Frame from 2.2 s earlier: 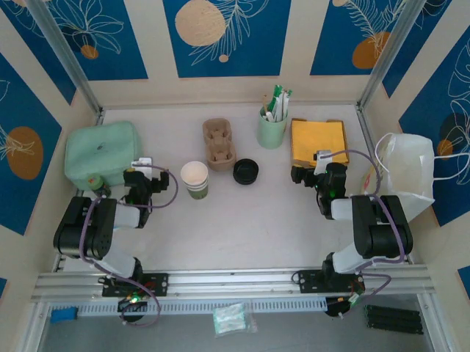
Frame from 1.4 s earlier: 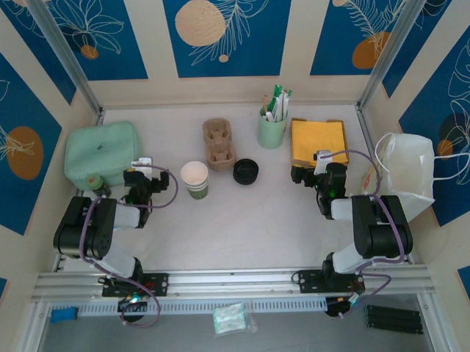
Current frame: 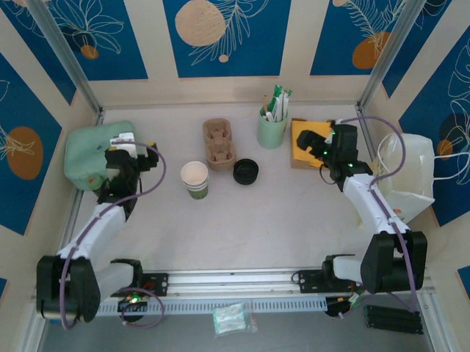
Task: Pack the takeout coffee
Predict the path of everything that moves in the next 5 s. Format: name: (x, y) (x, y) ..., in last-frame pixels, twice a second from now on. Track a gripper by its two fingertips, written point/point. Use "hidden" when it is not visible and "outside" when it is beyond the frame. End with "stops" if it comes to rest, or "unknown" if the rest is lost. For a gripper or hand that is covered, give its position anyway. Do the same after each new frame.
green paper cup: (195, 178) (195, 178) (195, 178) (195, 178) (195, 178) (189, 172) (182, 163) (183, 147) (206, 171) (229, 194) (234, 202)
stack of paper cups: (196, 183) (196, 183) (196, 183) (196, 183) (196, 183) (191, 180) (185, 178) stops
robot's left gripper: (121, 147)/(149, 144) (131, 171)/(157, 164) (138, 187)/(162, 179) (141, 187)/(164, 180) (141, 187)/(165, 180) (141, 188)/(165, 179) (141, 188)/(165, 179) (142, 183)/(165, 174) (154, 173)/(173, 164) (184, 183)/(206, 180) (190, 186)/(212, 183)
robot's right gripper: (304, 138)/(325, 148) (217, 159)/(237, 156) (200, 169)/(212, 166) (202, 169)/(212, 167) (204, 169)/(208, 168) (202, 164)/(202, 164) (196, 154)/(196, 154) (200, 140)/(200, 140) (231, 154)/(231, 154) (254, 196)/(255, 196) (247, 194)/(248, 194)

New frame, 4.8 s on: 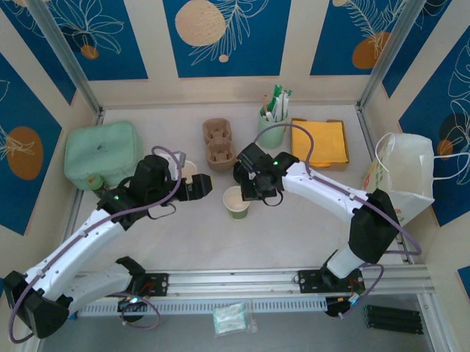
black cup lid: (246, 170) (246, 170) (246, 170) (246, 170) (246, 170) (246, 170) (246, 168) (245, 163) (242, 157) (239, 150) (232, 151)
robot's left gripper: (189, 185)/(211, 182) (190, 186)/(213, 183) (191, 186)/(213, 183) (194, 188)/(217, 187) (196, 188)/(219, 187) (197, 189)/(220, 188) (198, 189)/(221, 188) (199, 189)/(222, 188) (203, 181)/(224, 177) (215, 160)/(221, 145) (221, 159)/(222, 142)
robot's right gripper: (251, 195)/(251, 195) (245, 195)/(246, 195) (241, 192)/(254, 192) (263, 171)/(275, 175) (254, 166)/(264, 169) (255, 170)/(260, 172) (257, 169)/(259, 169) (258, 167)/(258, 167) (258, 161)/(258, 161) (247, 157)/(247, 157) (235, 158)/(235, 158)

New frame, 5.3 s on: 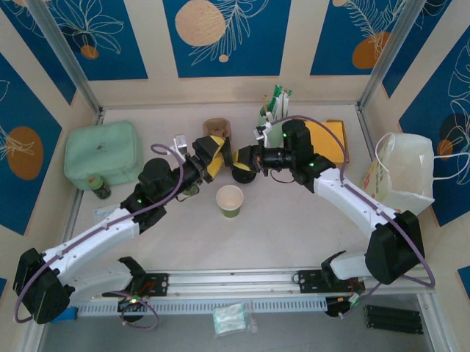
black cup lid: (228, 152) (226, 153) (224, 154) (223, 155) (223, 155) (223, 157) (221, 165) (224, 177) (229, 189) (232, 194) (232, 196)
robot's left gripper: (221, 158)/(222, 141) (222, 161)/(223, 144) (222, 161)/(223, 145) (223, 160)/(223, 143) (222, 160)/(222, 145) (222, 160)/(222, 147) (217, 168)/(223, 156) (212, 173)/(229, 171) (219, 184)/(239, 189) (219, 188)/(239, 196) (222, 190)/(241, 198)
robot's right gripper: (231, 160)/(232, 160) (227, 162)/(227, 162) (226, 163)/(226, 163) (226, 162)/(226, 162) (226, 162)/(226, 162) (225, 161)/(227, 163) (241, 158)/(246, 164) (249, 187)/(257, 192) (255, 199)/(263, 204) stops

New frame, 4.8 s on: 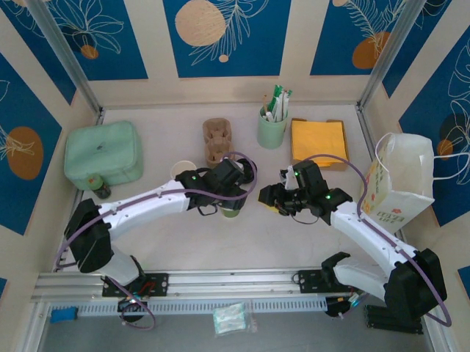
robot's left gripper: (220, 188)/(240, 197) (224, 191)/(243, 200) (223, 190)/(242, 200) (222, 190)/(242, 200) (221, 190)/(243, 202) (221, 187)/(245, 199) (212, 174)/(239, 186) (182, 197)/(209, 198) (187, 196)/(212, 196) (189, 199)/(214, 198) (190, 201)/(215, 199)
robot's right gripper: (259, 199)/(267, 204) (259, 197)/(267, 203) (259, 197)/(267, 202) (260, 197)/(268, 202) (259, 196)/(269, 202) (259, 196)/(269, 202) (257, 192)/(268, 198) (241, 189)/(253, 192) (237, 192)/(249, 195) stops

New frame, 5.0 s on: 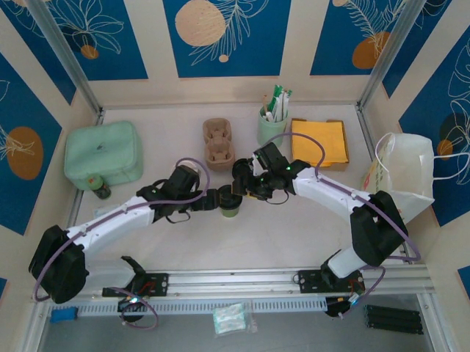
robot's left gripper: (190, 201)/(215, 199) (190, 202)/(214, 199) (188, 202)/(213, 201) (191, 192)/(216, 191) (194, 192)/(219, 192) (194, 194)/(219, 194) (194, 194)/(219, 194) (196, 195)/(221, 194) (197, 195)/(221, 194) (194, 184)/(218, 183) (167, 182)/(191, 176)
robot's right gripper: (235, 192)/(247, 195) (235, 191)/(247, 194) (236, 184)/(249, 187) (246, 199)/(259, 203) (241, 203)/(254, 207) (241, 202)/(253, 205) (238, 199)/(250, 202) (237, 199)/(248, 203) (239, 192)/(252, 196) (235, 181)/(250, 181) (215, 187)/(240, 180)

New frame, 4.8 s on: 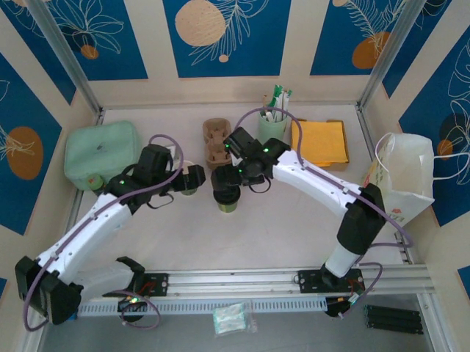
green paper cup: (227, 197) (227, 197) (227, 197) (227, 197) (235, 194) (277, 178) (301, 174) (300, 176) (298, 177) (295, 176) (291, 174)
black cup lid: (227, 192) (227, 192) (227, 192) (227, 192) (236, 191) (278, 175) (303, 170) (302, 171) (299, 171) (296, 170) (293, 169)
robot's left gripper: (176, 179)/(201, 174) (163, 186)/(187, 180) (162, 187)/(186, 181) (162, 189)/(186, 182) (163, 189)/(186, 182) (171, 186)/(193, 180) (191, 185)/(213, 183) (196, 185)/(219, 184) stops
robot's right gripper: (220, 185)/(246, 179) (217, 191)/(241, 183) (218, 195)/(240, 185) (219, 195)/(237, 186) (230, 192)/(248, 185) (272, 174)/(291, 173) (297, 168)/(316, 171) (295, 170)/(316, 173) (292, 170)/(318, 174) (293, 166)/(319, 170) (292, 164)/(318, 167)

